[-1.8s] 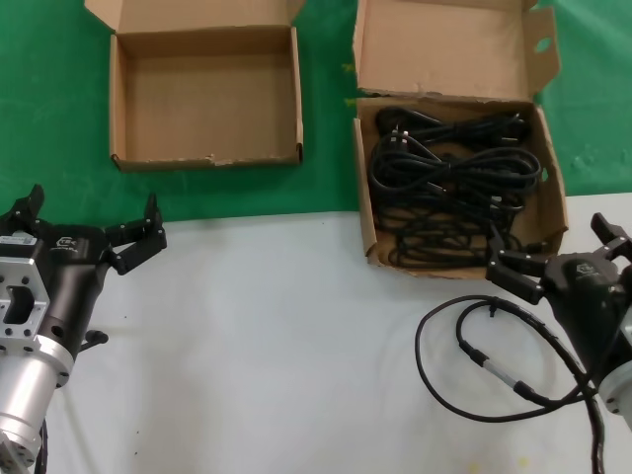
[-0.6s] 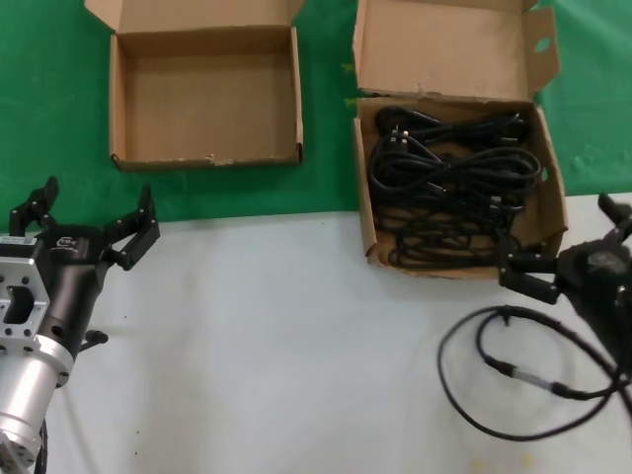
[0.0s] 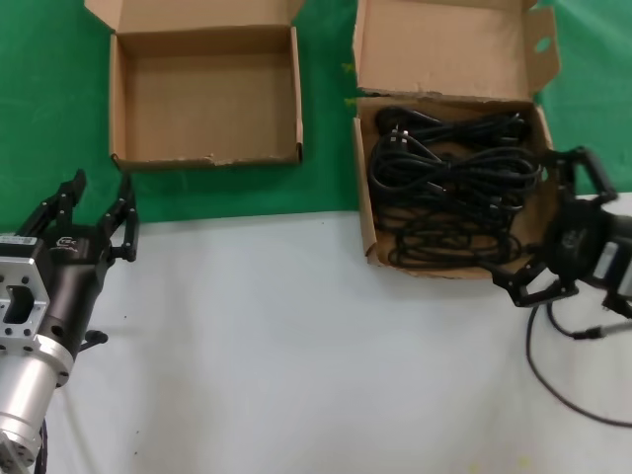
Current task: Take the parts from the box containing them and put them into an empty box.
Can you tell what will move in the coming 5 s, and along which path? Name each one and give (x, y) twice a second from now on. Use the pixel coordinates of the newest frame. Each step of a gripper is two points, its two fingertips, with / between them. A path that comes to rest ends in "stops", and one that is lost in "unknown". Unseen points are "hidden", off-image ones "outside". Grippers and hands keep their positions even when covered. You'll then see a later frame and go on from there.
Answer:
bundled black power cord: (454, 170) (454, 170) (454, 170) (454, 169) (454, 167) (433, 120) (338, 54) (235, 58) (229, 76) (230, 72) (230, 70)
robot's left gripper: (74, 175)/(129, 178) (94, 173)/(113, 174) (100, 172)/(107, 173) stops
robot's right gripper: (486, 259)/(527, 157) (484, 238)/(476, 136) (468, 210)/(456, 121) (459, 201)/(451, 133) (454, 179)/(450, 150) (449, 136)/(447, 120) (340, 61)/(338, 43) (242, 65)/(239, 49) (225, 73)/(222, 52) (291, 12)/outside (338, 25)/outside

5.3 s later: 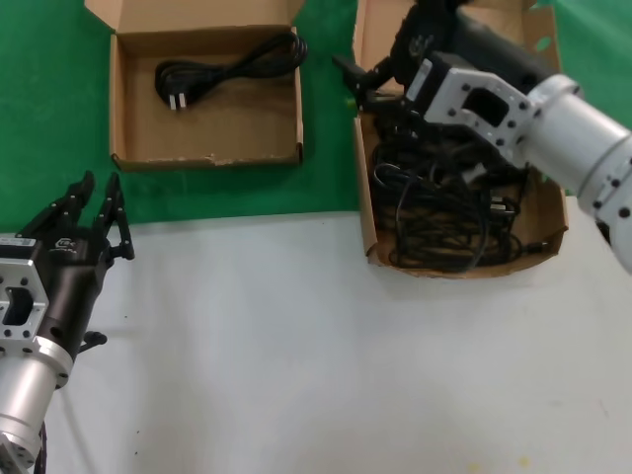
robot's left gripper: (93, 174)/(110, 175) (77, 178)/(118, 180) (49, 187)/(135, 190) (34, 194)/(141, 198) (28, 198)/(140, 201) stops
robot's right gripper: (342, 55)/outside (359, 95)/outside (389, 129)/(482, 50) (430, 166)/(531, 116) (476, 211)/(579, 188) (488, 223)/(590, 205) stops

